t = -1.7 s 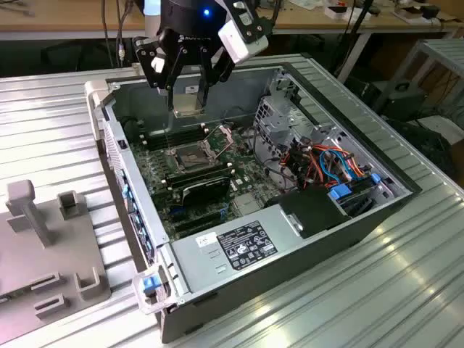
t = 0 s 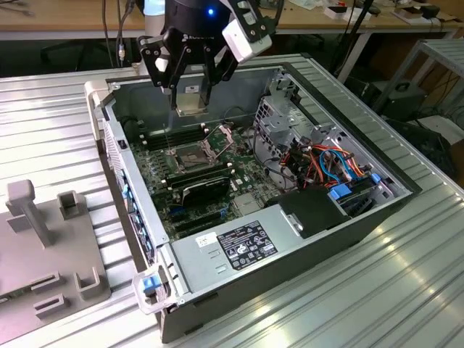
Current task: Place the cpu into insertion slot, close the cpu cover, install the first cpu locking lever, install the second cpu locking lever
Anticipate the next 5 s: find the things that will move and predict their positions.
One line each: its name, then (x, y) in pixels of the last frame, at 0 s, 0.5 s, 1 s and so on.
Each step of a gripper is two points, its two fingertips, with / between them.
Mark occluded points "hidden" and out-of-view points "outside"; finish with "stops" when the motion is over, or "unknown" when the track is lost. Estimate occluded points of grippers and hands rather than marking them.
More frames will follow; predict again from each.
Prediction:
square silver CPU: (190, 104) (193, 104) (196, 103) (200, 102) stops
gripper: (203, 104)/(175, 107) (206, 103)/(179, 106) (209, 102)/(182, 106) (211, 101)/(184, 105) (213, 101)/(186, 104) stops

